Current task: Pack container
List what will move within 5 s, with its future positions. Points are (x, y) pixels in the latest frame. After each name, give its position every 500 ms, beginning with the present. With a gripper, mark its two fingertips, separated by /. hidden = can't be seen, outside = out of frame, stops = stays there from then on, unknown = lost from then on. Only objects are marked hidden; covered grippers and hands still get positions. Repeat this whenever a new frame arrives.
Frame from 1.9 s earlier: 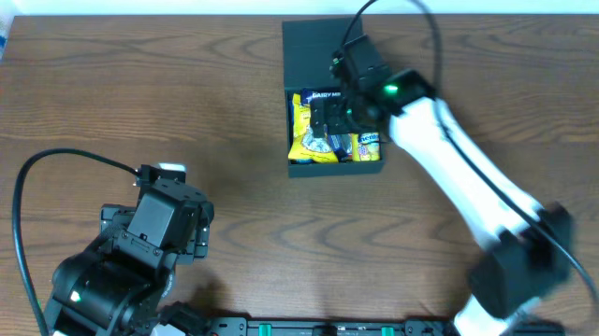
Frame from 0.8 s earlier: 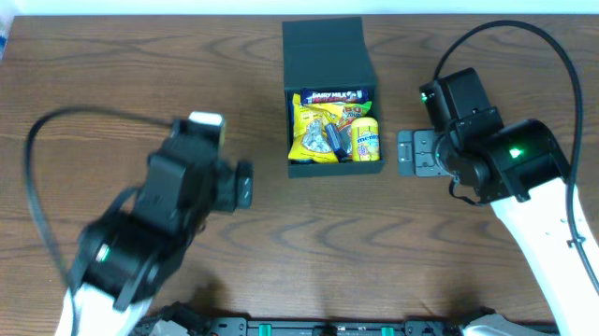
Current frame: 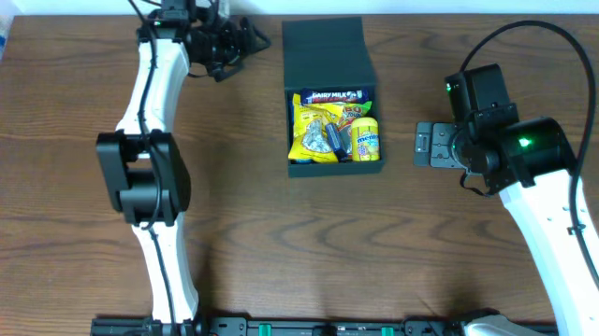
dark green hinged box: (331, 99) (331, 99) (333, 98) (342, 90) (349, 84) (345, 111) (340, 131) stops
left gripper: (245, 22)/(270, 42) (275, 37)/(296, 59) (297, 40)/(316, 59) (320, 38)/(333, 49) (331, 35)/(339, 41) (329, 51)/(335, 56) (314, 80)/(319, 84) (289, 128)/(298, 134) (260, 168)/(297, 181) (259, 189)/(308, 206) (267, 191)/(316, 211)
right gripper: (416, 145)/(490, 147) (413, 146)/(488, 147) (412, 145)/(487, 147) (412, 145)/(487, 147) (412, 145)/(487, 147) (412, 145)/(487, 147) (410, 139)/(484, 142) (389, 138)/(458, 140) (357, 135)/(418, 133) (341, 136)/(398, 131) (337, 140)/(393, 133)

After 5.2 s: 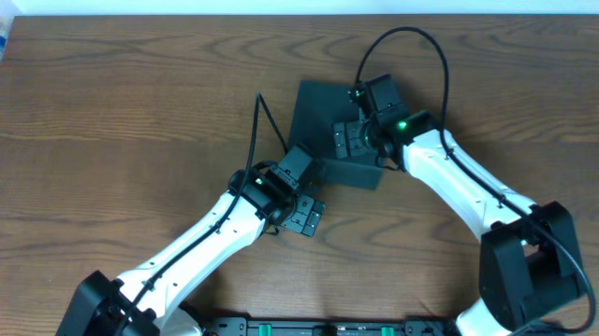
dark green hinged box: (339, 134) (339, 136) (339, 136) (339, 134) (339, 130) (340, 129) (340, 129) (340, 129) (334, 129) (327, 130) (321, 131)
left gripper: (267, 191)/(316, 211) (267, 191)/(317, 211) (275, 181)/(323, 199) (280, 170)/(326, 186) (270, 162)/(320, 179) (245, 152)/(302, 164) (208, 125)/(270, 122) (224, 133)/(280, 135) (225, 138)/(281, 140) (222, 142)/(277, 142) (219, 144)/(273, 144)
right gripper: (336, 141)/(391, 133) (327, 143)/(380, 138) (325, 143)/(378, 139) (324, 143)/(378, 139) (324, 143)/(378, 138) (343, 138)/(399, 134) (390, 125)/(447, 127) (387, 124)/(440, 127) (379, 124)/(431, 126) (371, 124)/(424, 125) (365, 124)/(418, 125)

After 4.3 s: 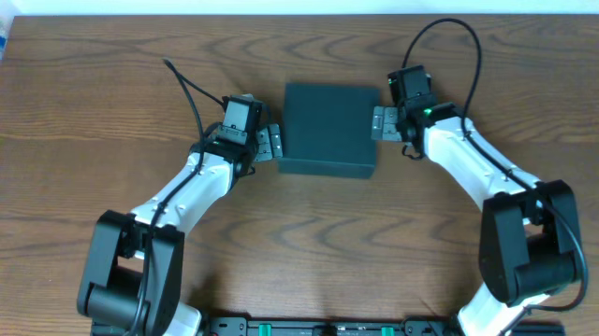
dark green hinged box: (329, 130) (324, 131) (318, 132) (313, 133) (310, 133) (308, 133) (306, 133) stops
left gripper: (224, 141)/(279, 141) (220, 143)/(275, 143) (216, 145)/(271, 145) (213, 146)/(267, 146) (210, 145)/(264, 145) (207, 145)/(261, 144) (207, 144)/(263, 143) (197, 150)/(262, 150) (154, 192)/(234, 193) (137, 231)/(219, 233) (131, 245)/(215, 247)
right gripper: (373, 124)/(426, 125) (368, 124)/(420, 125) (362, 123)/(414, 125) (357, 124)/(410, 126) (354, 126)/(406, 127) (351, 127)/(403, 129) (348, 127)/(403, 129) (347, 138)/(410, 137) (378, 175)/(457, 168) (429, 229)/(507, 223) (449, 252)/(527, 246)

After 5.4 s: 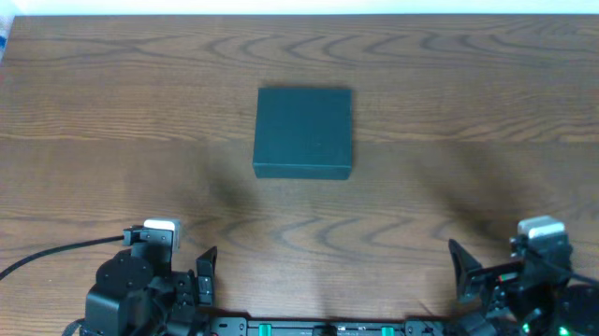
left gripper: (131, 245)/(215, 247) (131, 245)/(215, 247) (131, 245)/(215, 247) (131, 245)/(215, 247) (141, 239)/(219, 244) (159, 239)/(227, 245) (168, 242)/(230, 247) (166, 246)/(226, 250) stops
right gripper: (450, 240)/(529, 240) (436, 248)/(508, 245) (422, 255)/(487, 251) stops

